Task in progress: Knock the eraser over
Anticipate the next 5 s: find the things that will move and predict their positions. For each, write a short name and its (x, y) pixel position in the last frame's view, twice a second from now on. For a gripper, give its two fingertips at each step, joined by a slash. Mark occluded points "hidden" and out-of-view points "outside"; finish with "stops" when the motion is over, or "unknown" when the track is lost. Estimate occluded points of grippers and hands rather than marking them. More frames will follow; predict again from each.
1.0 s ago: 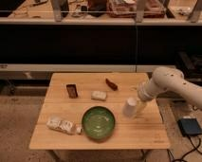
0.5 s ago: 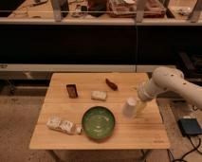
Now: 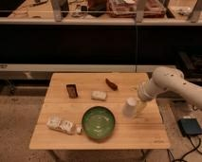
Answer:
black rectangular eraser: (72, 91) (72, 91) (72, 91) (72, 91) (72, 91) (72, 91) (72, 91) (72, 91) (72, 91) (72, 92) (71, 101)
robot's right gripper: (133, 111)/(129, 91) (133, 111)/(129, 91) (133, 110)/(129, 90) (118, 93)/(114, 73) (97, 81)/(95, 70) (84, 76)/(84, 74) (79, 76)/(79, 75) (73, 76)/(73, 75) (69, 79)/(69, 78) (68, 83)/(68, 82) (71, 96)/(71, 95)

